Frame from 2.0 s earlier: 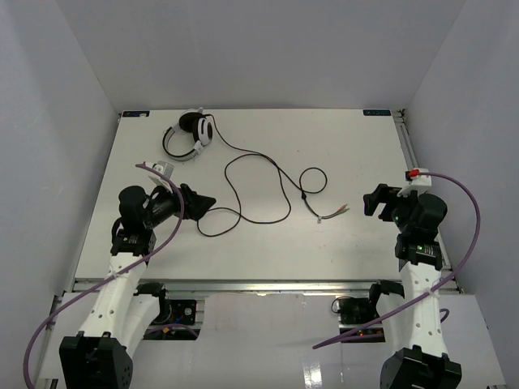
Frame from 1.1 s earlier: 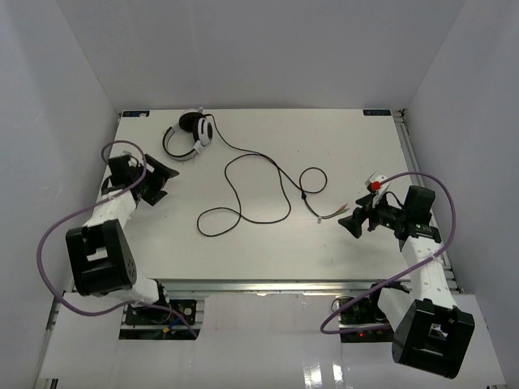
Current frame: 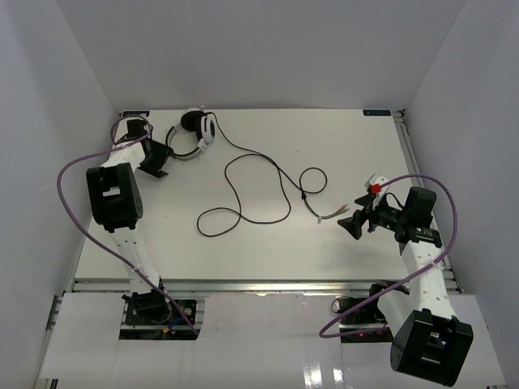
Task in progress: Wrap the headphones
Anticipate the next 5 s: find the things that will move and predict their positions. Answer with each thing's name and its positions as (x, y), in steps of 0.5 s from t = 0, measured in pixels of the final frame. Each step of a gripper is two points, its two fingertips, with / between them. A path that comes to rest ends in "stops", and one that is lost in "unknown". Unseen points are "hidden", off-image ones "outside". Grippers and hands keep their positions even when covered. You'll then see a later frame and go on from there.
white and black headphones: (191, 133) (191, 133) (194, 134) (216, 144) (234, 150) (237, 149) (238, 142) (236, 140) (239, 137) (230, 118) (222, 110)
black headphone cable: (268, 186) (268, 186) (268, 186) (270, 194) (274, 205) (273, 210) (272, 211) (273, 211) (273, 209) (274, 206) (275, 199)
robot's left gripper: (167, 173)/(174, 158) (169, 158)/(177, 141) (176, 156)/(179, 152) (170, 168)/(171, 168) (200, 152)/(201, 152) (201, 150)/(202, 150) (204, 149)/(205, 148) (202, 149)/(203, 149) (207, 148)/(208, 148) (197, 134)/(197, 133) (190, 139)/(191, 138)
robot's right gripper: (338, 220)/(354, 201) (337, 220)/(353, 201) (337, 220)/(353, 201) (333, 229)/(344, 206) (295, 225)/(297, 197) (277, 210)/(280, 181) (276, 210)/(271, 178) (283, 205)/(285, 173) (273, 192)/(278, 165) (276, 208)/(276, 207) (317, 146)/(317, 146)

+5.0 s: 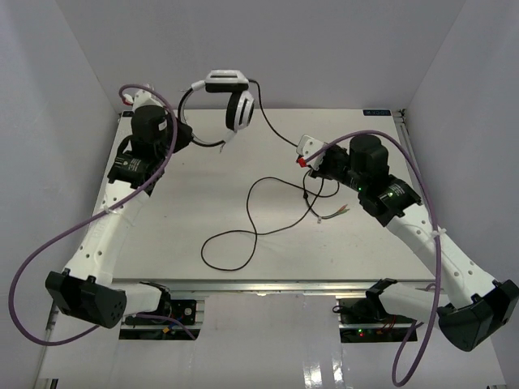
white and black headphones: (221, 105) (247, 172) (256, 198) (266, 211) (274, 217) (282, 220) (288, 216) (287, 215) (290, 206) (294, 175) (292, 129)
black headphone cable: (274, 199) (281, 207) (281, 206) (281, 206) (281, 206) (281, 206) (281, 208) (281, 209) (278, 211) (275, 207) (271, 197)
robot's left gripper: (190, 129)/(191, 129) (210, 170)/(211, 170) (232, 177)/(233, 177) (229, 185)/(230, 185) (246, 197)/(247, 197) (257, 202)/(258, 202) (262, 198)/(263, 198) (254, 190)/(254, 190) (265, 186)/(265, 186) (268, 157)/(269, 157) (264, 115)/(264, 115)
robot's right gripper: (307, 152)/(307, 152) (305, 141)/(305, 141) (294, 148)/(294, 148) (303, 141)/(303, 141) (285, 154)/(285, 154) (283, 152)/(283, 152) (283, 161)/(283, 161) (294, 157)/(295, 156) (282, 180)/(285, 167) (281, 191)/(280, 175) (272, 208)/(267, 192)

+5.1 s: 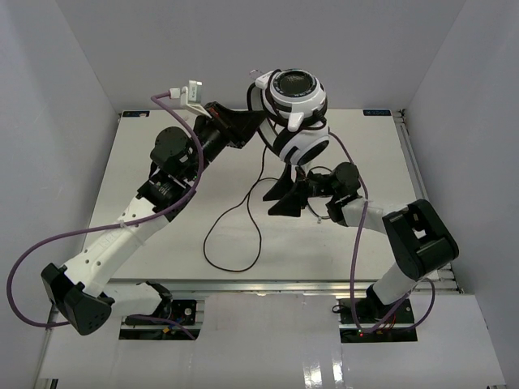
white and black headphones: (291, 116) (290, 116) (290, 116) (283, 108) (267, 99) (252, 105) (257, 138) (269, 166) (274, 185) (275, 199) (279, 193)
black headphone cable: (269, 194) (269, 192) (270, 192) (267, 191) (265, 187) (269, 184) (281, 188) (288, 196) (292, 203) stops
robot's left gripper: (264, 111)/(265, 111) (259, 114)/(260, 114) (259, 114)/(259, 114) (253, 113)/(254, 112) (223, 110)/(224, 109) (210, 116)/(211, 116) (218, 143)/(219, 143) (235, 162)/(236, 162) (239, 175)/(240, 175) (242, 185)/(243, 185) (246, 180)/(247, 180)
robot's right gripper: (268, 210)/(263, 198) (261, 197)/(263, 177) (255, 194)/(260, 176) (246, 191)/(246, 190) (254, 195)/(254, 195) (272, 189)/(272, 189) (294, 158)/(294, 158) (295, 150)/(295, 150) (298, 154)/(299, 151) (297, 163)/(299, 158) (276, 186)/(279, 170)

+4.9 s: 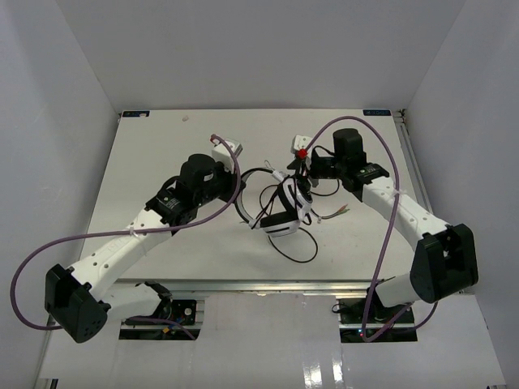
white and black headphones: (277, 203) (286, 167) (277, 137) (231, 78) (226, 104) (263, 190) (273, 196) (282, 172) (274, 125) (264, 120) (258, 144)
black headphone cable: (295, 207) (295, 193) (292, 176) (265, 144) (262, 154) (285, 192) (297, 194) (296, 179) (287, 154) (282, 152) (281, 165)
robot's left gripper: (245, 183)/(245, 184) (250, 152)/(251, 153) (240, 127)/(241, 127) (193, 98)/(194, 98) (188, 119)/(189, 119) (232, 176)/(233, 176) (242, 177)/(243, 177) (252, 153)/(253, 153) (239, 123)/(240, 124) (214, 94)/(215, 93) (222, 144)/(223, 144)
robot's right gripper: (283, 181)/(286, 168) (268, 198)/(266, 185) (265, 217)/(263, 207) (265, 218)/(265, 217) (262, 193)/(262, 193) (284, 156)/(284, 156) (298, 158)/(298, 157) (275, 192)/(276, 179) (269, 208)/(268, 200) (263, 203)/(263, 202) (281, 169)/(281, 168)

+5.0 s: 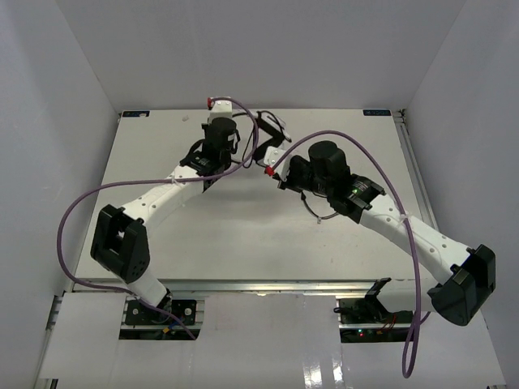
white and black headphones: (257, 140) (269, 189) (281, 196) (288, 140) (249, 129) (248, 161) (267, 194) (285, 165) (279, 125) stops
black headphone cable: (281, 163) (292, 192) (298, 197) (297, 171) (269, 158) (267, 173) (280, 191) (284, 166) (278, 134) (277, 129) (277, 130)
robot's left gripper: (219, 134)/(220, 134) (235, 172)/(236, 173) (247, 183)/(248, 183) (258, 122)/(259, 122) (194, 93)/(195, 92) (215, 159)/(216, 160) (239, 174)/(240, 175) (257, 143)/(257, 143) (247, 113)/(248, 113) (246, 113)/(247, 112) (243, 113)/(244, 113)
robot's right gripper: (274, 171)/(274, 171) (306, 160)/(307, 158) (296, 173)/(298, 170) (270, 201)/(270, 197) (269, 215)/(269, 215) (281, 170)/(281, 170) (302, 158)/(303, 156) (273, 196)/(273, 188) (269, 211)/(268, 209) (270, 193)/(275, 180) (284, 181)/(295, 158)

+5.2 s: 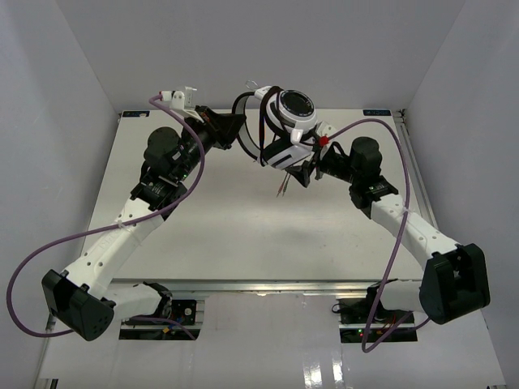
white and black headphones: (278, 127) (278, 127) (277, 127) (256, 109) (268, 153) (271, 189) (274, 198) stops
black headphone cable: (277, 131) (275, 131) (275, 130) (262, 118) (273, 159) (273, 194) (271, 206) (269, 209) stops
robot's left gripper: (243, 114)/(244, 114) (244, 115)/(245, 115) (244, 114)/(244, 115) (219, 118)/(220, 117) (234, 160)/(235, 159) (238, 202)/(238, 202) (245, 207)/(246, 206) stops
robot's right gripper: (285, 167)/(299, 145) (270, 181)/(274, 159) (268, 178)/(269, 176) (271, 181)/(271, 181) (270, 208)/(270, 207) (267, 219)/(268, 216) (265, 208)/(267, 201) (260, 210)/(259, 190) (264, 259)/(255, 241) (249, 252)/(247, 249) (260, 233)/(260, 233)

